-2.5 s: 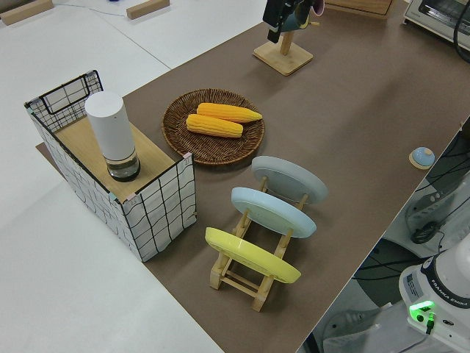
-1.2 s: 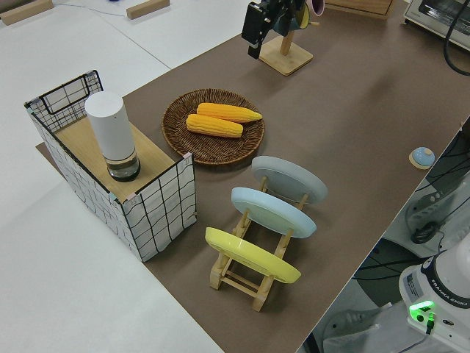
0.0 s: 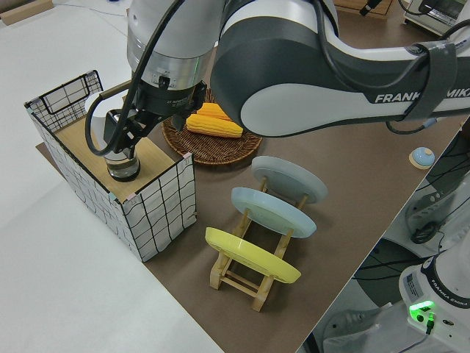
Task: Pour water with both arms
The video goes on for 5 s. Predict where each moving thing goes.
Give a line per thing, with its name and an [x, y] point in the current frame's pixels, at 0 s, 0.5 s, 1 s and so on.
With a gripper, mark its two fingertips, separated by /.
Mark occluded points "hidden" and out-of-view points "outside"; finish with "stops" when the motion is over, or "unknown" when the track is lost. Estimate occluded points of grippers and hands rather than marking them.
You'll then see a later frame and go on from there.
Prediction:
clear water bottle with white sleeve: [114, 137] [114, 137] [114, 137] [114, 137] [114, 136] [114, 136] [114, 134] [113, 131] [112, 122] [110, 107] [108, 93]
left gripper: [128, 157]/[177, 129] [118, 155]/[165, 128] [109, 153]/[154, 128] [103, 153]/[145, 129] [105, 154]/[141, 133] [107, 155]/[137, 138] [107, 154]/[135, 137] [107, 152]/[135, 135] [105, 144]/[134, 127] [102, 131]/[131, 114] [99, 118]/[128, 101]
right gripper: [362, 14]/[355, 0] [346, 13]/[339, 0] [329, 12]/[323, 0] [318, 11]/[312, 0] [318, 8]/[314, 0] [319, 5]/[315, 0] [320, 3]/[316, 0] [322, 3]/[318, 0] outside outside outside

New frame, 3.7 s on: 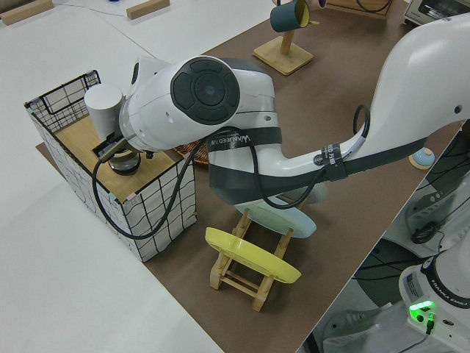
clear water bottle with white sleeve: [113, 130] [111, 115] [109, 101] [109, 86] [139, 68] [168, 50] [210, 45] [247, 49] [278, 58] [295, 67] [311, 77]
pink mug: [316, 0] hidden hidden hidden hidden hidden [365, 62] [355, 81] [342, 104] [336, 107] [331, 110]
left gripper: [107, 151]/[135, 134] [104, 138]/[132, 121] [101, 125]/[130, 108] [100, 112]/[129, 95] [130, 95]/[158, 78] [161, 78]/[188, 61] [204, 71]/[228, 54] [240, 73]/[263, 58] [272, 79]/[293, 64] [288, 87]/[308, 73] [303, 95]/[323, 82]
right gripper: [322, 2]/[319, 0] outside outside outside outside outside [379, 58]/[383, 61] [369, 76]/[374, 79] [357, 97]/[362, 99] [349, 93]/[359, 98] [342, 88]/[356, 97]

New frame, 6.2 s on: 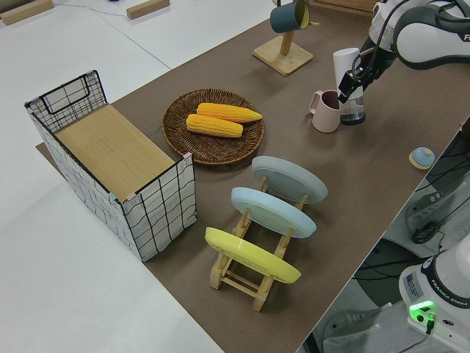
clear water bottle with white sleeve: [350, 87] [355, 96] [361, 106] [362, 110] [363, 111] [363, 109] [363, 107] [363, 105] [359, 104] [348, 106] [337, 108]
left gripper: [342, 101]/[360, 88] [348, 109]/[366, 97] [354, 118]/[372, 105] [355, 121]/[373, 108] [356, 122]/[374, 109] [356, 121]/[373, 107] [356, 119]/[373, 106] [355, 117]/[373, 104] [352, 117]/[369, 104] [341, 120]/[359, 106] [331, 122]/[348, 109]

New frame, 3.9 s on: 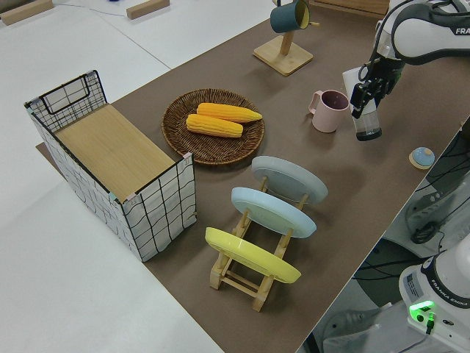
clear water bottle with white sleeve: [362, 104] [351, 106] [340, 108] [327, 108] [302, 86] [287, 69] [287, 59] [283, 49] [250, 33] [217, 16] [166, 24]
left gripper: [355, 116]/[372, 103] [344, 119]/[362, 105] [334, 122]/[351, 108] [322, 123]/[339, 109] [296, 103]/[315, 88] [282, 87]/[302, 73] [282, 78]/[302, 63] [279, 68]/[300, 53] [244, 51]/[267, 35] [209, 34]/[234, 18] [157, 47]/[184, 30]

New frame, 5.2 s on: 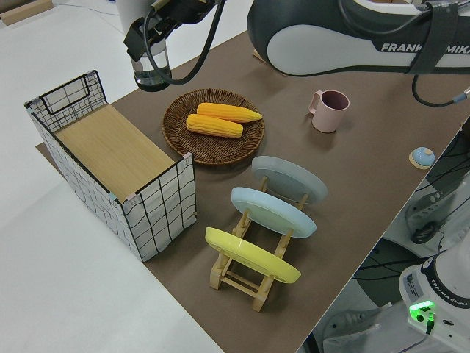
clear water bottle with white sleeve: [142, 32] [127, 75] [112, 118] [110, 121] [108, 124] stops
left gripper: [134, 58]/[162, 40] [119, 102]/[148, 85] [105, 146]/[134, 129] [103, 146]/[131, 130] [101, 147]/[129, 131] [97, 149]/[130, 130] [92, 152]/[137, 126] [93, 155]/[142, 127] [95, 160]/[146, 130] [145, 125]/[190, 98] [203, 84]/[240, 61]

